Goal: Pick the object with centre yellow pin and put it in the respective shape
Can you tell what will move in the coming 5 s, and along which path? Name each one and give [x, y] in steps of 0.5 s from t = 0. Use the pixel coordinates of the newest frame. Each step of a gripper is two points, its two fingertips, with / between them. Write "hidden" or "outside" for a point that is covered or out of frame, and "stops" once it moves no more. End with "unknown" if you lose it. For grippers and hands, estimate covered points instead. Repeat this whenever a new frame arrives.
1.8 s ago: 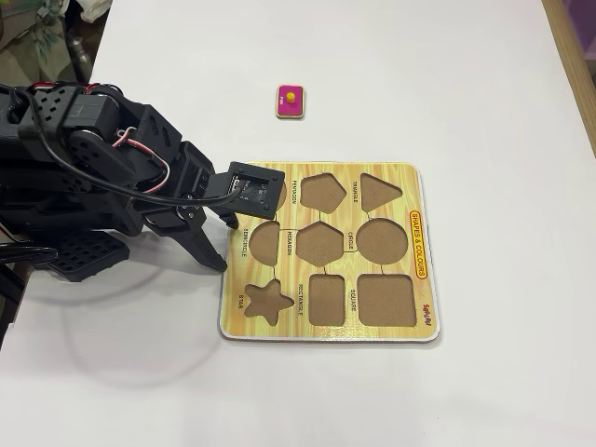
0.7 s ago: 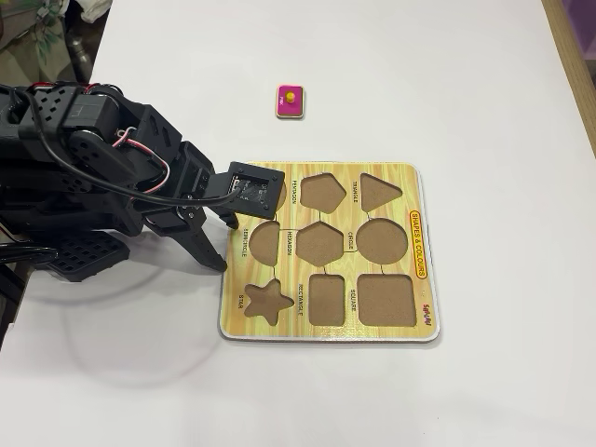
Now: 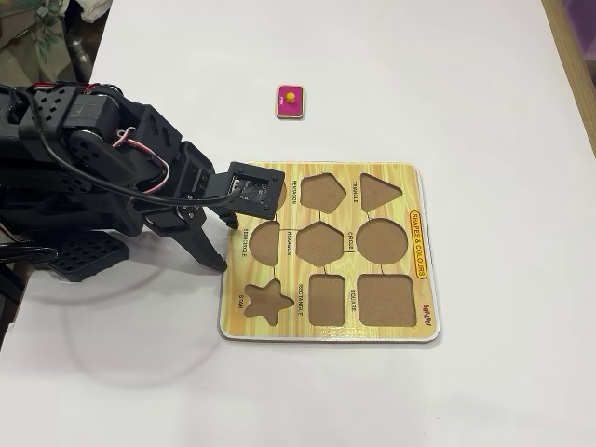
gripper: [225, 238]/[213, 273] [225, 238]/[213, 273] [225, 238]/[213, 274] [225, 238]/[213, 274] [232, 226]/[219, 263] [231, 185]/[217, 225] [260, 100]/[269, 134] [271, 65]/[290, 92] [276, 60]/[298, 83] [294, 71]/[316, 91] [285, 85]/[307, 104]

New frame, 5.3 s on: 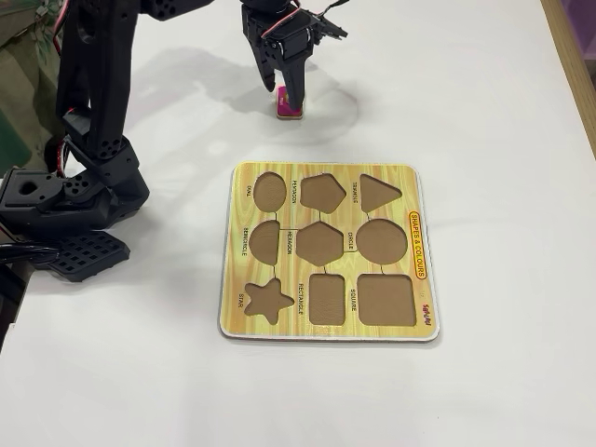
pink rectangle piece with yellow pin: [290, 102] [290, 102] [290, 102] [291, 102] [295, 100] [297, 100] [297, 100] [297, 100] [295, 98] [293, 96] [302, 108]
gripper: [270, 95]/[291, 115] [271, 96]/[292, 116] [276, 100]/[296, 120] [272, 110]/[292, 130] [281, 105]/[301, 125] [281, 103]/[301, 123] [284, 91]/[305, 112] [293, 85]/[313, 106] [286, 96]/[291, 101] [285, 97]/[288, 100] [301, 107]/[303, 111]

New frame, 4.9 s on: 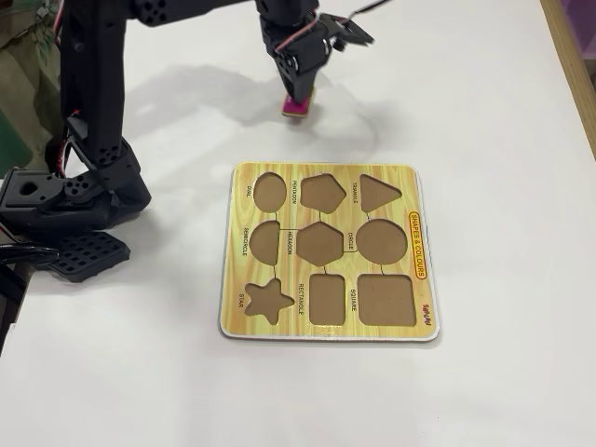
pink rectangle piece with yellow pin: [299, 100] [314, 142] [303, 204] [299, 251] [304, 279] [309, 307] [317, 311] [327, 301] [335, 292] stops
gripper: [295, 102]/[297, 105] [304, 145]/[305, 150] [289, 199]/[291, 203] [284, 259]/[287, 264] [300, 288]/[304, 292] [310, 309]/[314, 314] [315, 295]/[320, 299] [332, 284]/[338, 287] [327, 286]/[332, 290] stops

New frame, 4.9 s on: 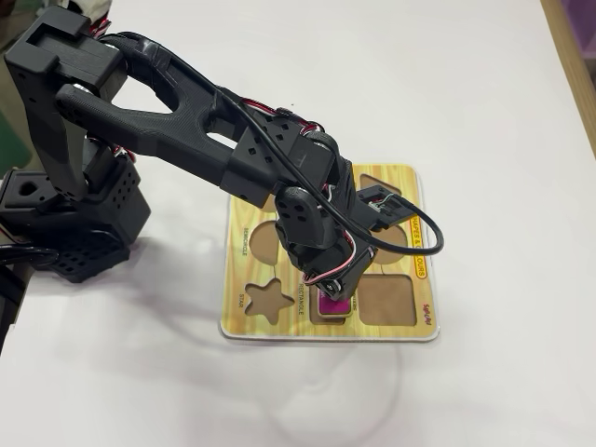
gripper: [327, 286]/[331, 290] [323, 294]/[328, 298] [323, 294]/[328, 298] [324, 291]/[329, 295] [325, 291]/[329, 295] [326, 287]/[331, 291] [320, 287]/[342, 308] [298, 274]/[319, 295] [267, 251]/[280, 276] [245, 236]/[247, 262] [250, 219]/[248, 245]

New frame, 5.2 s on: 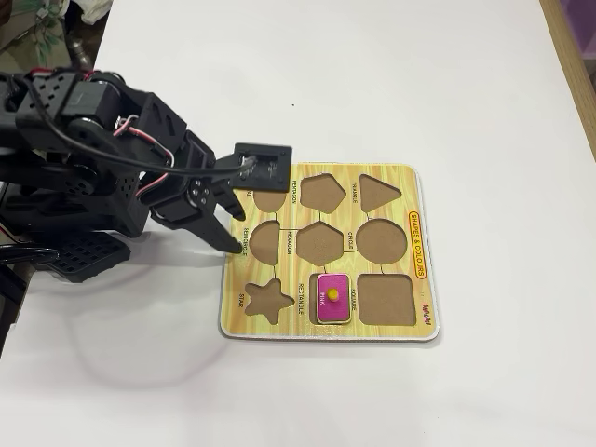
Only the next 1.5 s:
gripper: [248, 221]/[245, 248] [248, 230]/[243, 256] [228, 232]/[223, 258] [228, 233]/[223, 258]

